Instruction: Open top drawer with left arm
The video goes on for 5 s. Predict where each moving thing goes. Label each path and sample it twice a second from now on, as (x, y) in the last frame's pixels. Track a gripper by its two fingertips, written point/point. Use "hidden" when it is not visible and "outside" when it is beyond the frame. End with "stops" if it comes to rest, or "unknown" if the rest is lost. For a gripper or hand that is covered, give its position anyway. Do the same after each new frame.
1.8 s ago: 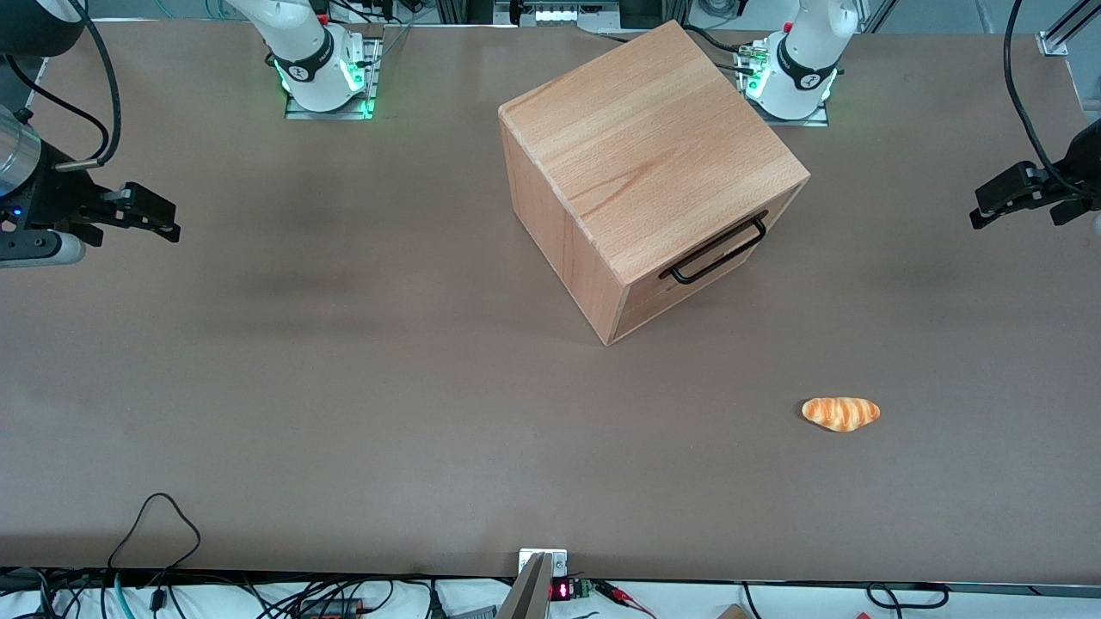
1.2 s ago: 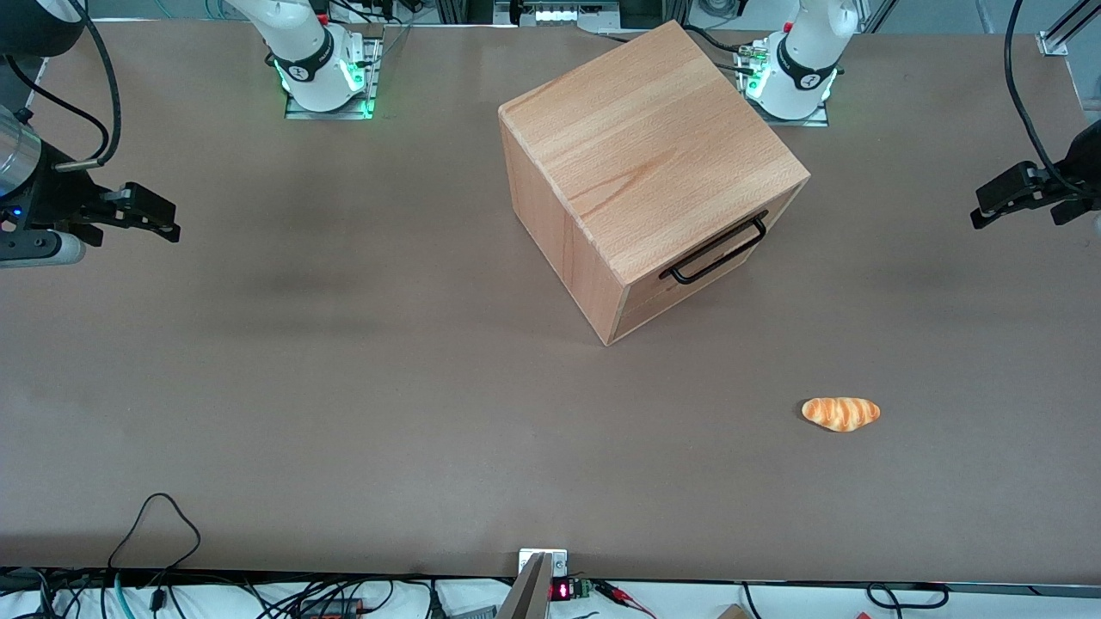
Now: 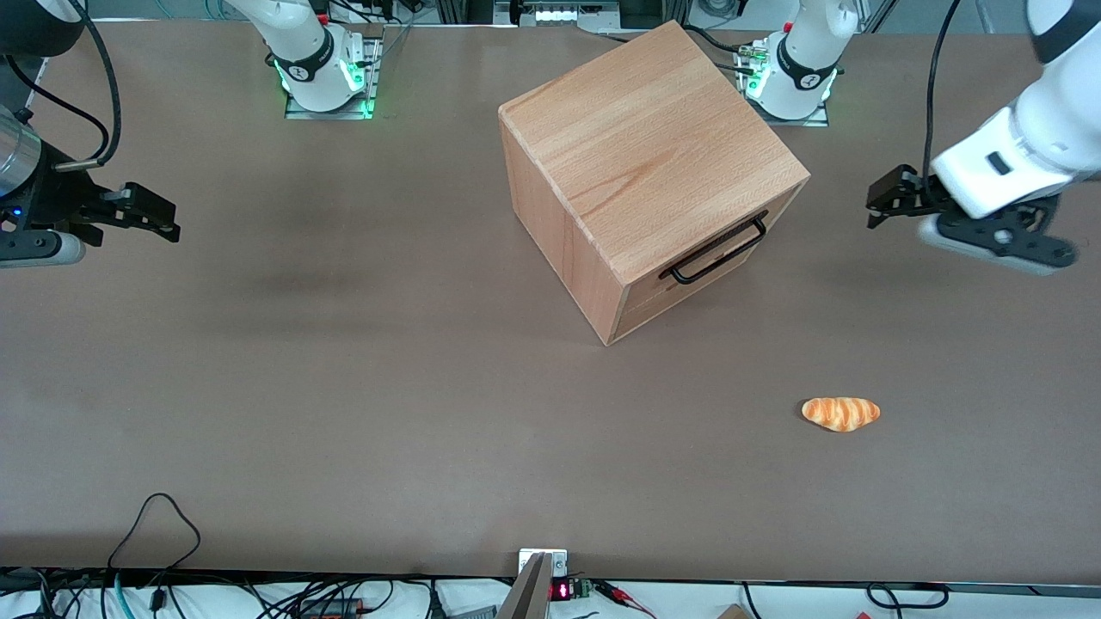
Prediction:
wooden drawer with black handle: (666, 196) (666, 196) (666, 196) (666, 196) (666, 196) (666, 196) (666, 196) (666, 196) (671, 202) (680, 213) (690, 226)
gripper: (875, 223)/(946, 240) (833, 227)/(889, 268) (777, 239)/(821, 284) (736, 245)/(765, 295) (727, 250)/(750, 301) (722, 254)/(744, 303) (718, 257)/(739, 305) (713, 259)/(733, 307) (714, 266)/(735, 314) (723, 279)/(745, 327) (737, 296)/(761, 343)

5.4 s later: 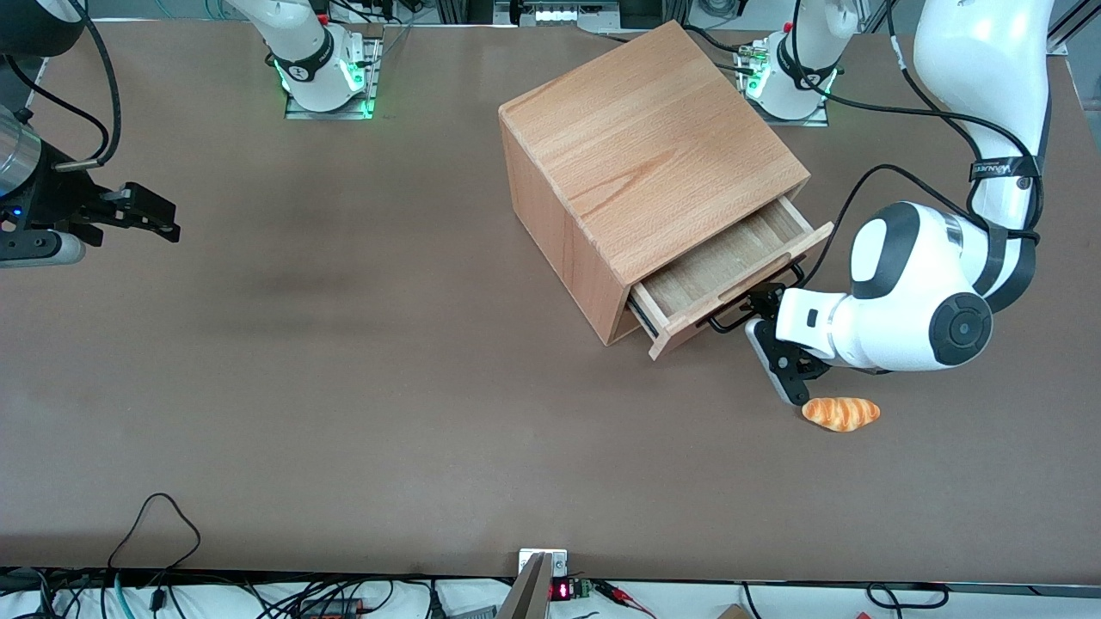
wooden drawer with black handle: (700, 237) (709, 247) (717, 256) (723, 262) (728, 267) (730, 268) (736, 269) (742, 270) (741, 266) stops
gripper: (747, 309)/(773, 355) (755, 318)/(782, 364) (765, 329)/(793, 375) (772, 336)/(801, 382) (777, 341)/(808, 387) (779, 342)/(810, 389) (792, 343)/(824, 388) (800, 344)/(833, 389) (794, 335)/(826, 379) (788, 325)/(822, 367) (789, 325)/(825, 365)

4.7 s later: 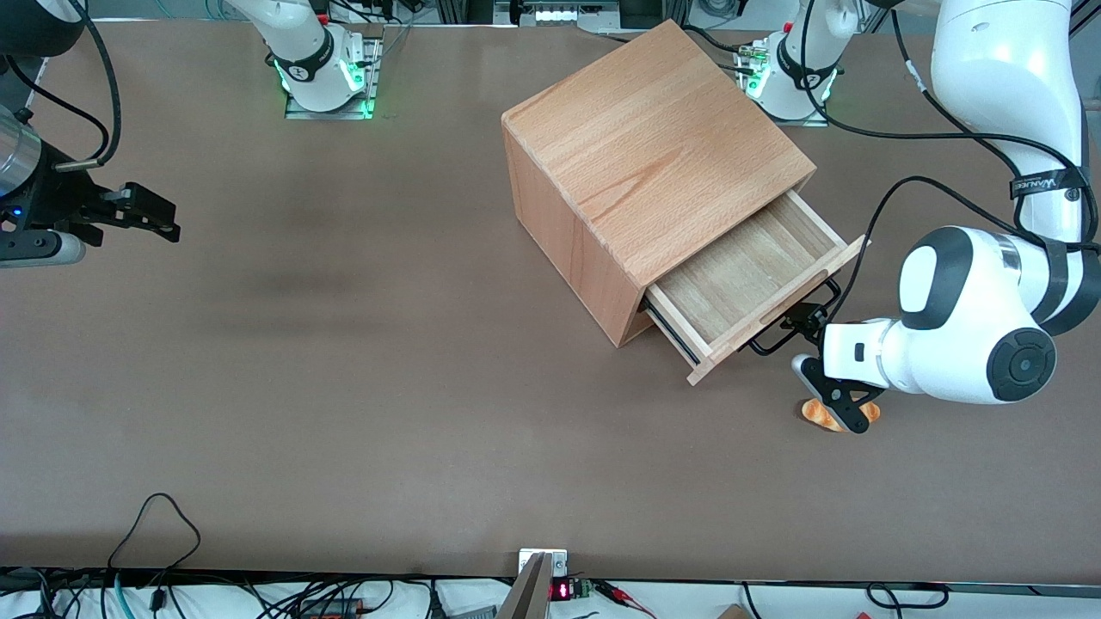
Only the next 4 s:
gripper: (788, 324)/(823, 364) (793, 330)/(830, 370) (819, 349)/(864, 390) (841, 352)/(891, 393) (911, 340)/(971, 380) (971, 311)/(1043, 341) (1037, 262)/outside (1056, 232)/outside (1031, 196)/outside

